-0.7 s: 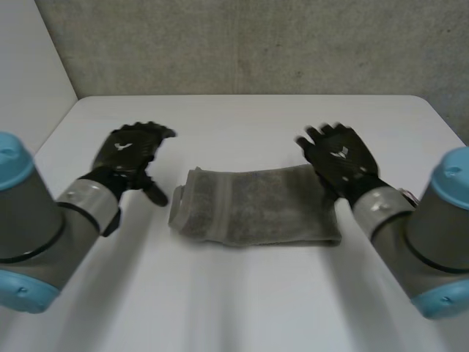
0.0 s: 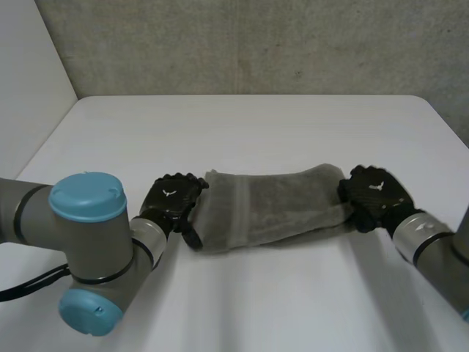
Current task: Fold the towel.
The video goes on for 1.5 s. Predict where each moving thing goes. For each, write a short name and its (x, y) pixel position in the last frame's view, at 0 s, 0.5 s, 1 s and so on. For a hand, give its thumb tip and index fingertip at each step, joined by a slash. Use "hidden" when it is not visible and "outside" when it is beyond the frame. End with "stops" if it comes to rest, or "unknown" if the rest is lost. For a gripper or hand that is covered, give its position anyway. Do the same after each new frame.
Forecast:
gray towel: (270, 208) (237, 213) (235, 215) (234, 217)
left hand: (197, 246)/(207, 185) (134, 188)/(129, 115) (178, 213)/(181, 147) (213, 233)/(222, 173)
right hand: (355, 222)/(341, 191) (213, 213)/(193, 181) (245, 226)/(230, 177) (272, 237)/(259, 174)

